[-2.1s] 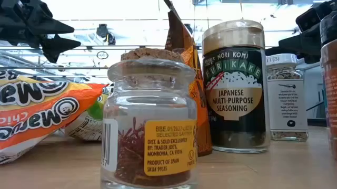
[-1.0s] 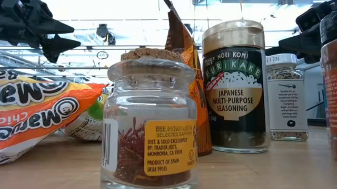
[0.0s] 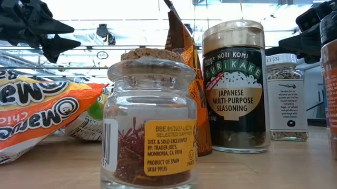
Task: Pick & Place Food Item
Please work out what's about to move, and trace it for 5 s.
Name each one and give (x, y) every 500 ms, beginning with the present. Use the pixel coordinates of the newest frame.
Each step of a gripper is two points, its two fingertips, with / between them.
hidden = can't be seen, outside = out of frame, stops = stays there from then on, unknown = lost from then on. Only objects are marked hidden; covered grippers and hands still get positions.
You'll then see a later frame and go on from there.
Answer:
robot's left gripper: (81, 44)/(74, 31) (81, 44)/(74, 31) (81, 44)/(74, 31) (82, 43)/(75, 35) (82, 24)/(75, 15) (83, 24)/(80, 13) (94, 38)/(90, 24) (92, 81)/(86, 68) (57, 119)/(52, 112) (52, 119)/(52, 116) (52, 130)/(49, 131)

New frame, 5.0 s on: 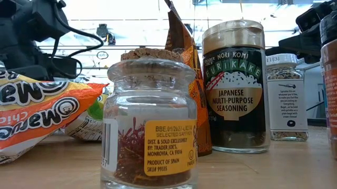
silver metal utensil: hidden hidden hidden (59, 61) (72, 48) (86, 57) hidden hidden hidden hidden hidden
robot's left gripper: (52, 130)/(49, 131) (53, 129)/(53, 130) (64, 113)/(64, 113) (90, 84)/(90, 83) (101, 33)/(102, 32) (93, 51)/(94, 51) (98, 83)/(99, 83) (94, 100)/(96, 100) (93, 99)/(102, 99) (114, 62)/(120, 55) (98, 69)/(98, 58)

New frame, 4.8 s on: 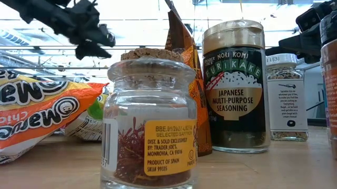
thin dark metal utensil: hidden hidden hidden hidden hidden (104, 43) (102, 47) (99, 51) hidden hidden hidden
robot's left gripper: (111, 56)/(113, 46) (63, 100)/(64, 91) (42, 127)/(46, 127) (45, 130)/(46, 131) (49, 126)/(49, 126) (91, 71)/(92, 70) (113, 27)/(113, 26) (102, 69)/(103, 69) (94, 98)/(94, 98) (87, 111)/(88, 111) (86, 107)/(94, 107)

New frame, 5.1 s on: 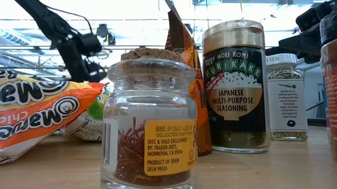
robot's left gripper: (89, 101)/(98, 99) (110, 57)/(114, 49) (111, 70)/(109, 61) (102, 110)/(100, 111) (98, 123)/(96, 128) (93, 128)/(91, 129) (93, 128)/(93, 129) (95, 127)/(95, 128) (107, 108)/(107, 108) (117, 91)/(118, 90) (119, 76)/(119, 75)

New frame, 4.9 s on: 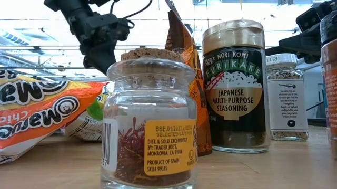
white-handled utensil: (117, 80) (124, 50) (135, 16) (110, 47) (95, 65) hidden hidden hidden hidden hidden hidden
robot's left gripper: (119, 79)/(119, 78) (130, 50)/(131, 49) (138, 16)/(138, 15) (110, 37)/(111, 36) (104, 76)/(105, 75) (104, 97)/(105, 97) (101, 102)/(103, 101) (102, 110)/(104, 110) (101, 115)/(107, 114) (112, 77)/(120, 71) (120, 36)/(111, 23)

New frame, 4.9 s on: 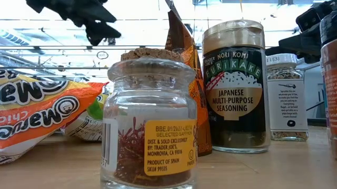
small green and red spoon: hidden hidden hidden hidden hidden (127, 59) (99, 55) (99, 81) hidden hidden hidden
robot's left gripper: (121, 35)/(116, 21) (130, 73)/(122, 77) (129, 98)/(127, 106) (128, 100)/(127, 104) (134, 90)/(134, 90) (128, 42)/(128, 42) (100, 35)/(100, 35) (101, 71)/(101, 72) (102, 81)/(102, 81) (106, 94)/(106, 95) (104, 96)/(104, 97)

